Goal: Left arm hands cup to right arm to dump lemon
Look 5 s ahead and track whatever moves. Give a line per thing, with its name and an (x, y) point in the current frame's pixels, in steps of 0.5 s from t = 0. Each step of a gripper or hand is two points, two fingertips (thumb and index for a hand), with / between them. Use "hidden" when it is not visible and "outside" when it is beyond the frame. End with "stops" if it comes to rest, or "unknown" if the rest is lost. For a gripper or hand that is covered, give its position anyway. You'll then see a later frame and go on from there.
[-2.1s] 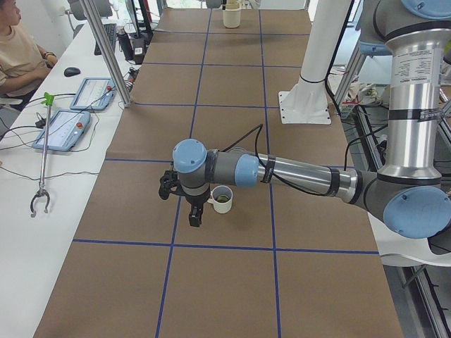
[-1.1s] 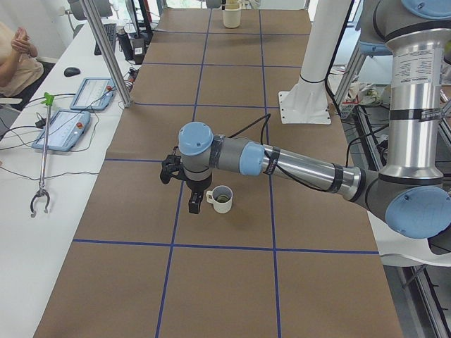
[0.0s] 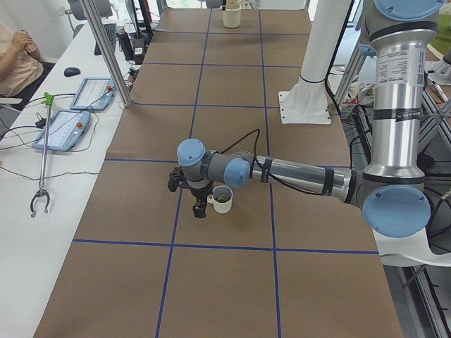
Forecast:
white cup: (222, 199) (222, 199) (222, 199) (222, 199) (218, 184) (213, 169) (210, 147) (208, 117) (206, 95) (203, 90) (201, 84)
human hand on the left: (26, 35)/(32, 39) (26, 36)/(31, 41) (26, 38)/(31, 43) (25, 40)/(31, 44) (25, 40)/(31, 44) (25, 40)/(31, 44) (22, 37)/(28, 42) (14, 31)/(21, 36) (8, 25)/(16, 30) (8, 20)/(16, 23) (8, 15)/(16, 16)
human hand on the right: (23, 38)/(20, 32) (23, 37)/(19, 31) (22, 37)/(18, 30) (21, 36)/(18, 30) (21, 36)/(18, 30) (21, 36)/(18, 30) (19, 35)/(15, 29) (14, 33)/(8, 27) (11, 30)/(4, 24) (11, 26)/(6, 20) (12, 21)/(8, 15)
robot's left gripper: (204, 215)/(210, 195) (208, 217)/(215, 197) (212, 215)/(220, 196) (216, 215)/(223, 198) (219, 210)/(222, 204) (217, 188)/(217, 187) (213, 144)/(212, 143) (216, 114)/(216, 113) (210, 96)/(209, 95) (207, 89)/(207, 88) (207, 82)/(206, 82)
robot's right gripper: (224, 11)/(223, 6) (224, 12)/(223, 7) (224, 12)/(223, 7) (224, 12)/(224, 7) (225, 12)/(224, 7) (225, 13)/(224, 7) (221, 22)/(218, 17) (214, 43)/(210, 38) (214, 57)/(209, 52) (227, 73)/(221, 66) (232, 81)/(227, 74)

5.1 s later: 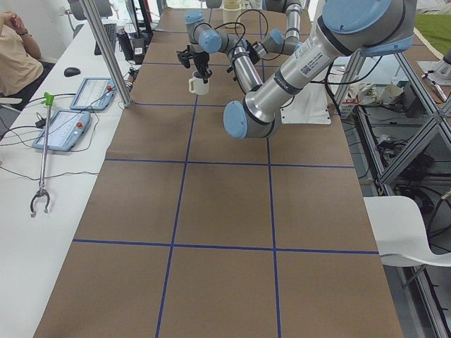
white cup: (200, 83) (207, 78) (214, 77) (220, 76) (224, 75) (225, 75) (225, 75) (225, 74) hidden hidden hidden
human hand on the left: (8, 14)/(16, 15) (8, 8)/(16, 8) outside outside outside outside outside outside outside outside (3, 44)/(8, 42)
human hand on the right: (12, 20)/(8, 14) (11, 15)/(8, 8) (8, 16)/(6, 9) (6, 18)/(3, 11) (4, 19)/(1, 13) (5, 19)/(1, 13) (5, 19)/(1, 13) (6, 19)/(2, 13) (7, 25)/(2, 20) (8, 33)/(3, 30) (9, 41)/(3, 39)
robot's left gripper: (208, 81)/(207, 81) (215, 77)/(215, 77) (222, 75)/(222, 75) (228, 75)/(228, 74) (231, 74)/(230, 74) (232, 74)/(231, 73) (232, 73)/(232, 73) (234, 64)/(228, 57) (229, 57)/(221, 45) (226, 65)/(217, 54) (225, 68)/(216, 57)
robot's right gripper: (231, 82)/(226, 74) (228, 82)/(223, 73) (227, 81)/(223, 72) (227, 82)/(223, 73) (226, 82)/(223, 73) (226, 82)/(223, 73) (226, 83)/(223, 75) (226, 84)/(223, 76) (219, 72)/(216, 65) (210, 45)/(208, 40) (217, 20)/(217, 17)

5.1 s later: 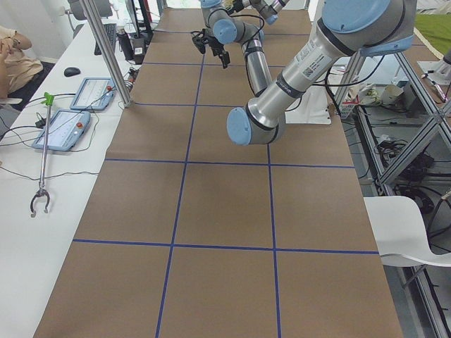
human hand on the left: (3, 44)/(8, 42) (5, 46)/(12, 45) (8, 48)/(15, 48) stops
human hand on the right: (9, 42)/(3, 41) (10, 45)/(4, 46) (10, 48)/(5, 50) stops
robot's right gripper: (220, 17)/(219, 15) (227, 7)/(228, 10) (229, 2)/(231, 8) (228, 0)/(231, 9) outside/(232, 9) outside/(230, 6) outside/(230, 4) outside/(229, 4) outside/(229, 1) outside/(229, 1) outside/(223, 3)

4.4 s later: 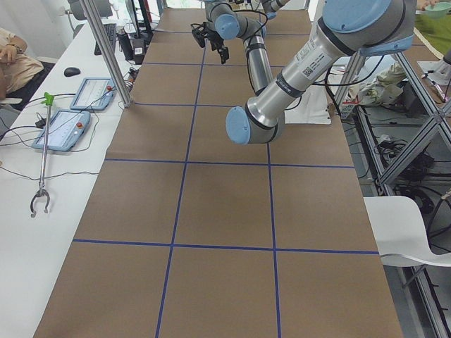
white cup: hidden hidden hidden hidden hidden (201, 66) (211, 74) (219, 82) stops
human hand on the left: (8, 47)/(16, 50) (10, 47)/(17, 50) (11, 47)/(18, 49) (12, 47)/(20, 50) (14, 48)/(22, 50) (16, 48)/(25, 51) (18, 53)/(26, 56) (21, 58)/(29, 62) (39, 63)/(46, 65) (57, 69)/(64, 68) (73, 74)/(80, 70)
human hand on the right: (10, 49)/(4, 53) (11, 49)/(4, 53) (12, 49)/(5, 52) (13, 49)/(7, 52) (15, 49)/(8, 51) (17, 49)/(10, 50) (17, 48)/(9, 48) (19, 47)/(13, 45) (49, 41)/(47, 39) (78, 36)/(81, 33) (105, 31)/(113, 27)
robot's left gripper: (223, 64)/(215, 52) (225, 65)/(217, 53) (226, 66)/(218, 54) (221, 68)/(212, 56) (217, 81)/(208, 69) (214, 85)/(207, 72) (215, 82)/(208, 70) (215, 76)/(208, 65) (219, 79)/(212, 69) (225, 81)/(220, 73) (226, 81)/(222, 76)
robot's right gripper: outside/(229, 1) outside/(225, 2) (214, 1)/(219, 13) (202, 19)/(207, 29) (191, 51)/(194, 54) (199, 76)/(202, 74) (210, 86)/(212, 80) (217, 91)/(218, 83) stops

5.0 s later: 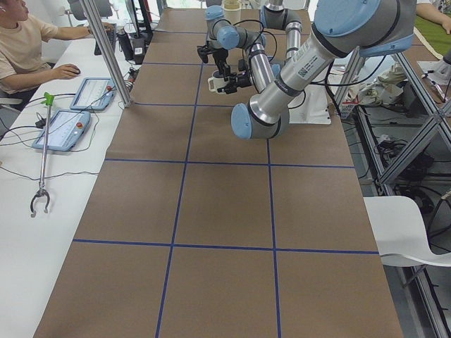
white cup: (219, 82) (219, 82) (219, 82) (218, 82) (218, 80) (218, 80) (218, 81) (217, 109) (215, 152) (216, 172) (216, 183)
robot's left gripper: (226, 82)/(222, 75) (225, 81)/(223, 78) (225, 82)/(223, 78) (225, 82)/(223, 79) (224, 80)/(224, 79) (224, 73)/(223, 72) (223, 82)/(223, 82) (220, 117)/(220, 117) (216, 159)/(216, 158) (212, 186)/(213, 185) (215, 193)/(215, 192)
robot's right gripper: (217, 91)/(218, 82) (217, 91)/(218, 82) (216, 90)/(218, 82) (216, 90)/(217, 81) (216, 90)/(217, 80) (218, 93)/(219, 82) (221, 89)/(220, 78) (216, 70)/(214, 60) (217, 42)/(214, 34) (226, 27)/(223, 20) (231, 27)/(229, 21)

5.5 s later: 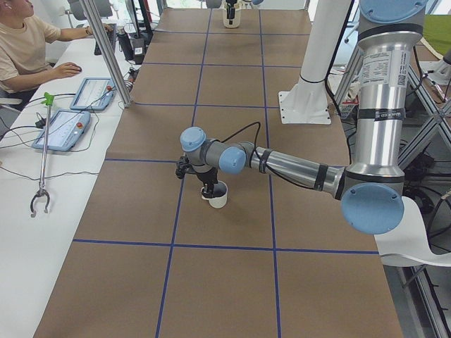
robot's left gripper: (213, 196)/(216, 185) (207, 198)/(211, 178) (200, 223)/(207, 201) (202, 227)/(208, 204) (203, 233)/(208, 209) (204, 233)/(209, 209) (204, 231)/(209, 207) (207, 222)/(212, 199) (207, 222)/(211, 199) (201, 219)/(207, 196) (192, 220)/(199, 198)
robot's right gripper: (231, 25)/(229, 20) (230, 21)/(228, 16) (232, 18)/(230, 13) (233, 16)/(231, 10) (231, 8)/(230, 2) stops

